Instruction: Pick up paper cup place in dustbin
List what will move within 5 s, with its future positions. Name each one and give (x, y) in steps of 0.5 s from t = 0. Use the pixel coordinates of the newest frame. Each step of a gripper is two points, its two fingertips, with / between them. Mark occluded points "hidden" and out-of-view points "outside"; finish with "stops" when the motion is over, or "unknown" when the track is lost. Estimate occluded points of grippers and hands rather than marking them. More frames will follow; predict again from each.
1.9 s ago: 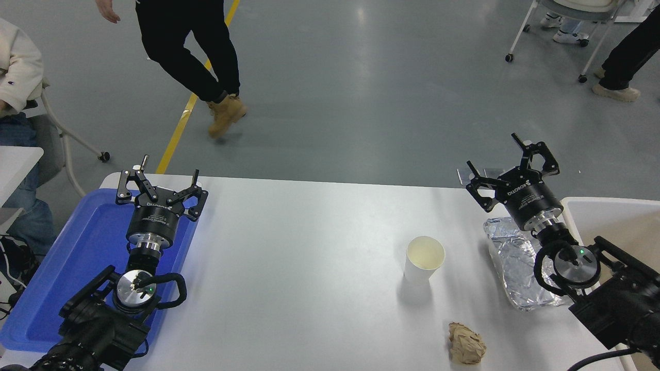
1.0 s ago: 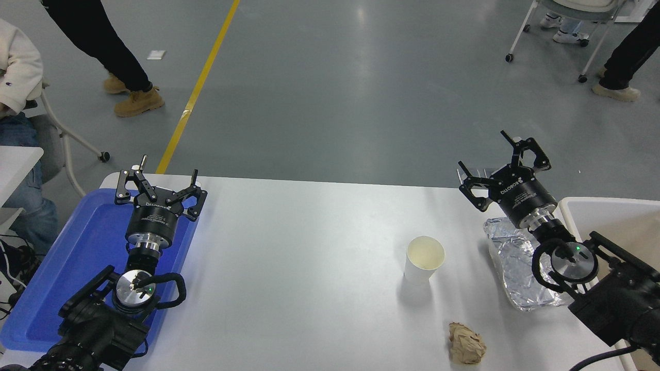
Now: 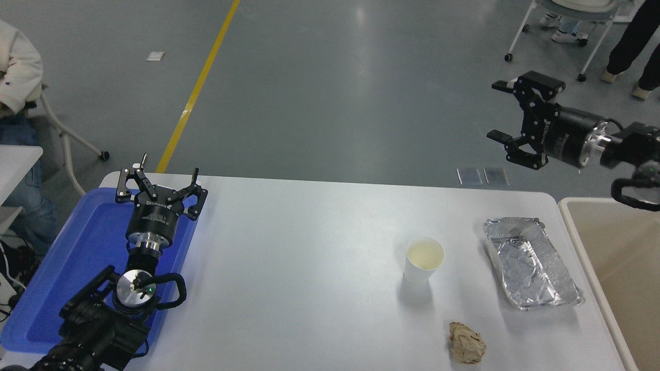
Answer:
robot's right gripper: (494, 87)/(490, 133) (483, 97)/(506, 132) (460, 122)/(497, 142) (450, 179)/(497, 179) (488, 207)/(541, 206) (482, 217)/(536, 217) (461, 218)/(511, 215) (433, 227)/(477, 224) (425, 250)/(464, 245) (419, 261)/(451, 256) (435, 259)/(435, 259)

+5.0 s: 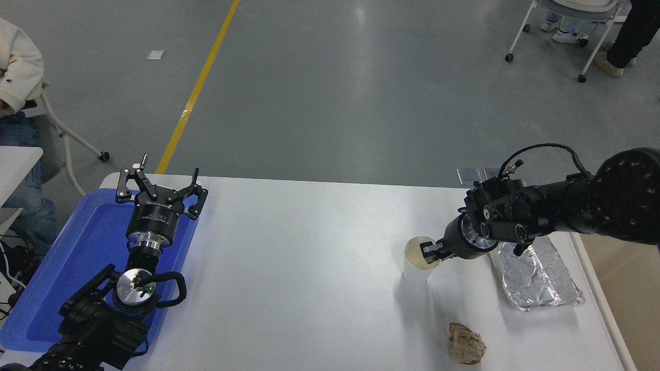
white paper cup: (421, 259) (424, 246) (432, 209) (446, 166) (484, 151) (561, 153) (627, 157) hidden hidden hidden hidden
robot's right gripper: (435, 259)/(435, 259) (438, 247)/(438, 247) (448, 202)/(448, 202) (467, 160)/(467, 160) (496, 146)/(496, 146) (578, 146)/(578, 146) outside outside outside outside outside

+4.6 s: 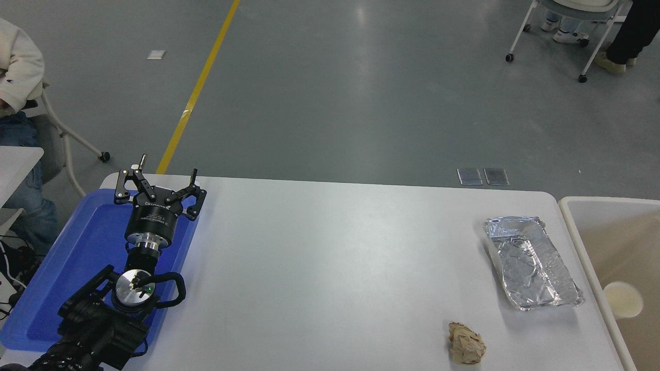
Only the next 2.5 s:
robot's right gripper: outside (658, 264)/outside (597, 224)/(647, 226) (521, 210)/(563, 206) (455, 196)/(494, 181) (396, 215)/(438, 201)

